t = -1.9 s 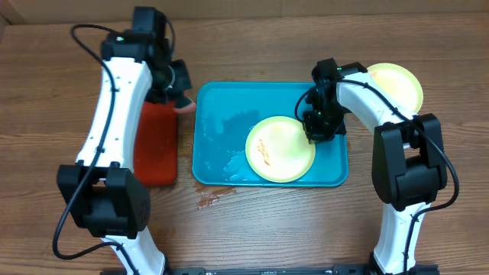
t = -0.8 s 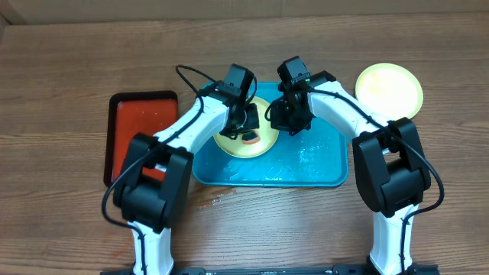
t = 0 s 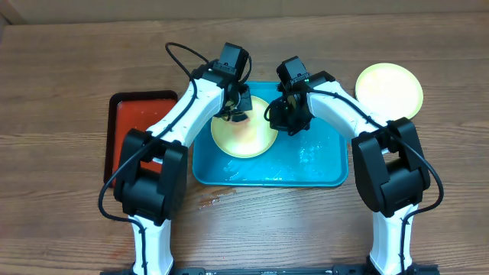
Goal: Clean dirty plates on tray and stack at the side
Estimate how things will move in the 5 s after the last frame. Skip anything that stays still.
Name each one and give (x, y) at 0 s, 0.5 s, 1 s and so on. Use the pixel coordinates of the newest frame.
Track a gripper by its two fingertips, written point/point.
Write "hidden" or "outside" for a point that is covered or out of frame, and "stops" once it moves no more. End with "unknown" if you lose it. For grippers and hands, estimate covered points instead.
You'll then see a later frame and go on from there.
yellow plate: (244, 127) (244, 127) (249, 119) (254, 112) (259, 105) (260, 109) (281, 94) (377, 56) (398, 82) (389, 92) (389, 92)
green and pink sponge: (238, 117) (239, 125) (206, 131) (173, 136) (141, 141) (137, 139) stops
robot's left gripper: (239, 107)/(239, 107) (232, 118)/(232, 118) (187, 98)/(188, 98) (137, 125)/(137, 125) (136, 132)/(140, 129) (124, 112)/(136, 104) (111, 115)/(143, 94) stops
robot's right gripper: (278, 128)/(278, 128) (277, 128)/(277, 128) (281, 129)/(281, 129) (286, 103)/(286, 103) (279, 89)/(279, 89) (277, 76)/(277, 76) (297, 74)/(297, 74) (427, 68)/(427, 68) (426, 99)/(430, 102) (396, 94)/(423, 118) (381, 112)/(423, 131)

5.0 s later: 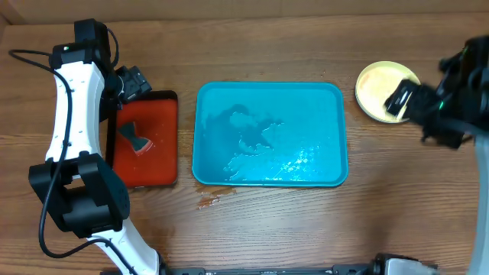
robot's left gripper: (111, 114)/(143, 93) (111, 114)/(143, 93) (111, 114)/(143, 93) (111, 114)/(143, 93) (111, 114)/(143, 93) (111, 114)/(143, 93) (111, 114)/(143, 93) (112, 117)/(144, 95) (134, 110)/(172, 100) (136, 148)/(176, 147) (139, 162)/(179, 162)
robot's right gripper: (381, 112)/(423, 131) (365, 139)/(411, 152) (363, 138)/(406, 145) (353, 161)/(394, 157) (349, 155)/(388, 149) (350, 156)/(390, 152) stops

